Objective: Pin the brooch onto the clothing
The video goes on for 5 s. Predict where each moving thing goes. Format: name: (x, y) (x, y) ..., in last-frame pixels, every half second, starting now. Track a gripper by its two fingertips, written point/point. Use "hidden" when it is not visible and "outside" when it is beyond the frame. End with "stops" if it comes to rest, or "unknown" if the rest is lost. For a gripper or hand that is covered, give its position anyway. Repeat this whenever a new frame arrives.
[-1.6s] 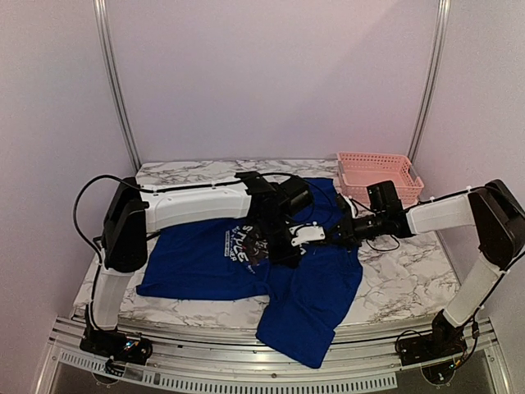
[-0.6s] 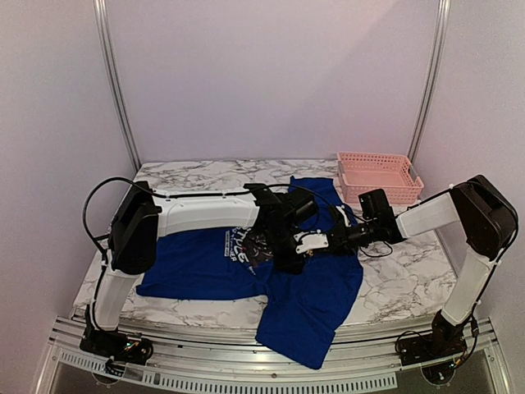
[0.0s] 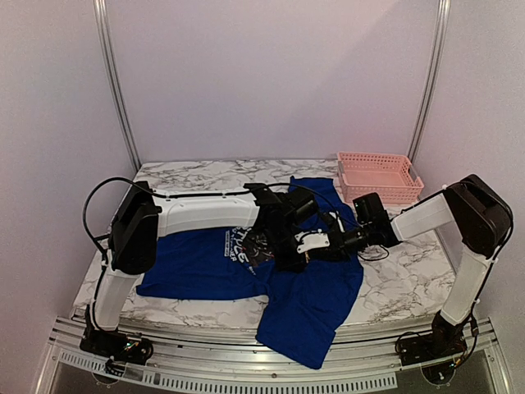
robot's left gripper: (300, 272)/(300, 272) (298, 273)/(298, 273) (298, 270)/(298, 270) (291, 271)/(291, 278) (294, 267)/(295, 276) (296, 270)/(297, 276) (297, 274)/(297, 279) (298, 274)/(298, 278) (298, 277)/(298, 277) (298, 275)/(298, 275) (299, 273)/(299, 273)
robot's right gripper: (310, 255)/(310, 255) (309, 259)/(309, 259) (305, 263)/(305, 263) (304, 266)/(304, 266) (304, 261)/(304, 261) (307, 256)/(307, 256) (308, 256)/(308, 256) (309, 259)/(309, 259) stops

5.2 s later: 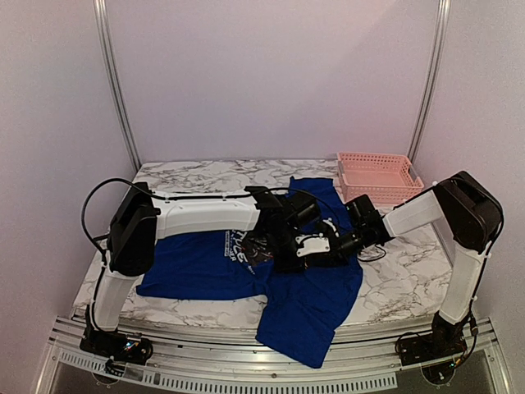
robot's right gripper: (308, 263)/(308, 263) (307, 264)/(307, 264) (307, 254)/(308, 254) (308, 250)/(308, 250) (308, 252)/(308, 253) (307, 258)/(307, 258) (306, 262)/(307, 262) (307, 267)/(307, 267) (307, 265)/(307, 266) stops

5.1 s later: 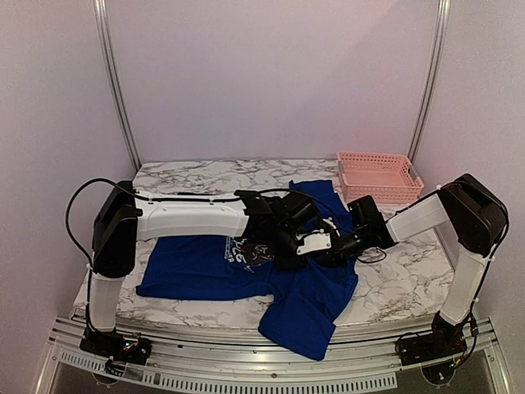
small gold brooch: hidden hidden hidden hidden (299, 250) (299, 252) (300, 254) (301, 257) (302, 259) (303, 260) (304, 264)
robot's left gripper: (300, 262)/(300, 262) (301, 260)/(301, 260) (301, 260)/(301, 260) (297, 255)/(298, 259) (291, 254)/(292, 267) (294, 254)/(295, 262) (293, 259)/(293, 266) (295, 265)/(295, 273) (298, 276)/(298, 277) (298, 275)/(298, 275) (297, 272)/(297, 272)

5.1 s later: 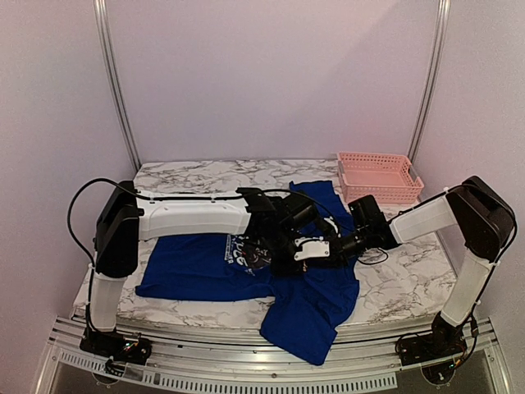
small gold brooch: (304, 265) (304, 267) (303, 268) (302, 270) (302, 271) (301, 275) (301, 279) (299, 283) (297, 286) (297, 269) (302, 270)
robot's left gripper: (298, 272)/(298, 272) (298, 272)/(298, 272) (296, 274)/(296, 274) (296, 276)/(296, 276) (294, 278)/(294, 278) (292, 280)/(292, 280) (293, 284)/(293, 287) (283, 275)/(284, 287) (280, 264)/(281, 273) (276, 248)/(277, 262) (267, 271)/(268, 279)
robot's right gripper: (307, 263)/(307, 263) (305, 263)/(305, 263) (305, 265)/(305, 265) (305, 269)/(305, 269) (304, 274)/(304, 274) (304, 279)/(304, 279) (305, 282)/(305, 282) (302, 283)/(302, 283) (301, 291)/(301, 291) (301, 269)/(302, 269) (308, 273)/(308, 273)

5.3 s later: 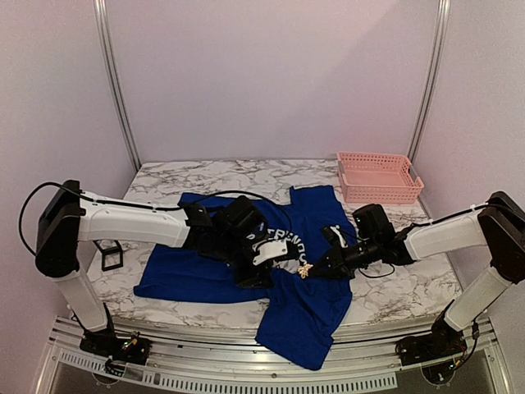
robot's left gripper: (270, 272)/(272, 286) (286, 274)/(287, 283) (290, 282)/(290, 282) (284, 280)/(284, 288) (286, 268)/(286, 280) (286, 279)/(286, 279) (284, 285)/(284, 285) (281, 276)/(280, 291) (295, 274)/(294, 283) (289, 287)/(288, 290) (289, 285)/(289, 285)

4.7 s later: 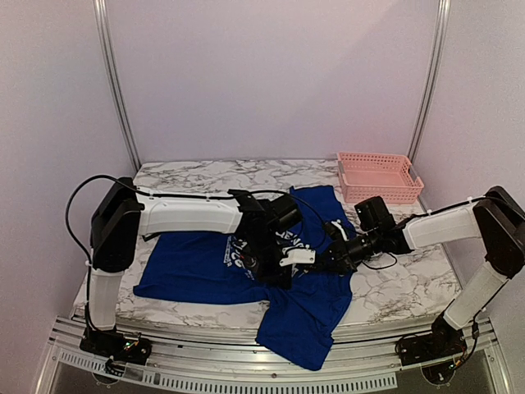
small gold brooch: (307, 267) (302, 270) (298, 272) (294, 272) (292, 272) (289, 274) (288, 277) (285, 279) stops
robot's left gripper: (289, 289)/(289, 289) (289, 285)/(289, 285) (285, 286)/(285, 286) (285, 285)/(285, 286) (283, 286)/(283, 286) (283, 284)/(283, 285) (284, 281)/(283, 285) (282, 276)/(279, 288) (280, 280)/(276, 291) (281, 284)/(278, 292) (279, 289)/(279, 289)
robot's right gripper: (312, 268)/(312, 268) (305, 272)/(305, 272) (304, 274)/(304, 274) (300, 273)/(300, 273) (296, 272)/(296, 272) (289, 274)/(290, 274) (289, 282)/(289, 282) stops

